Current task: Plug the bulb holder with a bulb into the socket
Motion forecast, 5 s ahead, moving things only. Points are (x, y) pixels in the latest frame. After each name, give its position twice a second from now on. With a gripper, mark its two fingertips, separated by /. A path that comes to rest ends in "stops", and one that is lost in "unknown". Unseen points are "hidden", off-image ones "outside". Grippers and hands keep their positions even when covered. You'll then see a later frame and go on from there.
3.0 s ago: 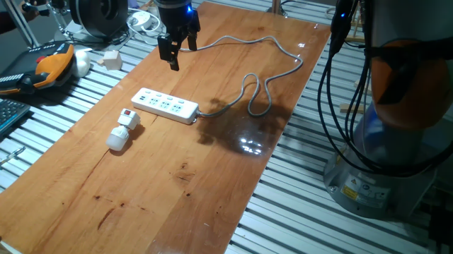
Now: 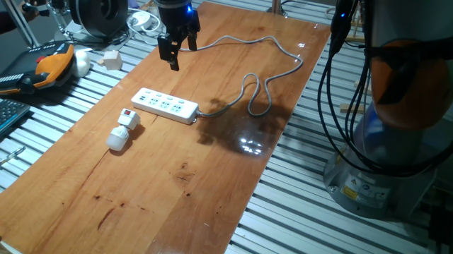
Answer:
gripper: (175, 67)/(192, 50) (178, 66)/(191, 52) (182, 64)/(187, 58) (184, 61)/(184, 61) (182, 63)/(182, 63) (179, 69)/(179, 69) (174, 78)/(174, 78) (169, 82)/(169, 82) (165, 90)/(165, 90) (160, 93)/(160, 93) (159, 93)/(159, 93)

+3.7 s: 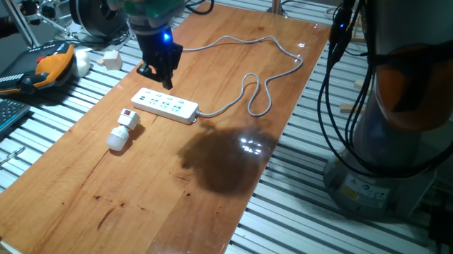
gripper: (167, 86)/(167, 86) (163, 92)/(163, 92) (159, 93)/(159, 93) (159, 93)/(159, 93) (159, 94)/(159, 94) (159, 93)/(159, 93) (152, 99)/(152, 99) (146, 105)/(146, 105) (142, 106)/(142, 106) (136, 102)/(136, 102) (135, 104)/(135, 104)

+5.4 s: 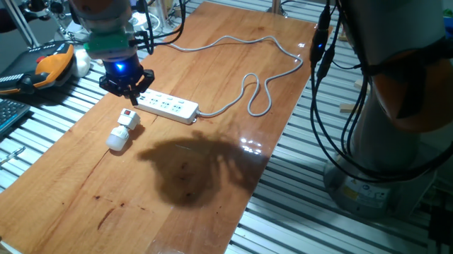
gripper: (134, 101)/(134, 101) (134, 101)/(134, 101) (134, 101)/(134, 101) (134, 101)/(134, 101) (129, 103)/(129, 103) (125, 103)/(125, 103) (125, 106)/(125, 106) stops

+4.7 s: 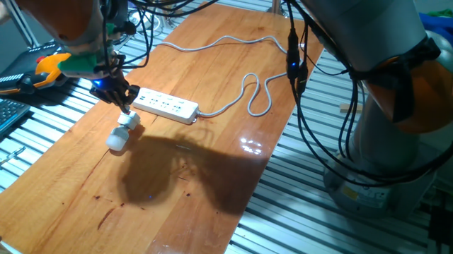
gripper: (125, 108)/(125, 108) (127, 109)/(127, 109) (128, 110)/(128, 110) (127, 109)/(127, 109) (124, 109)/(128, 111) (118, 107)/(132, 112) (113, 106)/(134, 113) (112, 107)/(133, 114) (115, 109)/(135, 116) (120, 112)/(134, 117) (120, 112)/(134, 117)

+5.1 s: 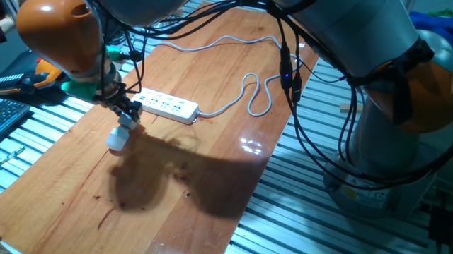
white bulb holder with bulb: (122, 130) (122, 130) (122, 130) (122, 130) (122, 130) (122, 130) (122, 130) (122, 130) (123, 131) (122, 127) (120, 120)

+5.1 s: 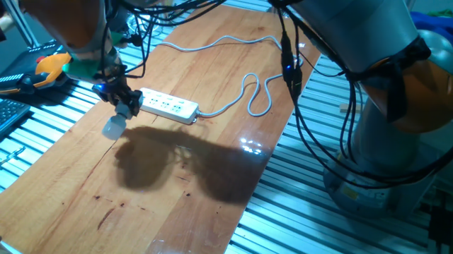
white bulb holder with bulb: (119, 119) (126, 113) (132, 109) (137, 106) (143, 101) (147, 101) (150, 100) (152, 101) stops
gripper: (121, 108)/(134, 112) (128, 103)/(141, 106) (134, 99)/(147, 102) (140, 98)/(152, 101) (146, 93)/(158, 97) (151, 93)/(163, 97) (154, 93)/(165, 98) stops

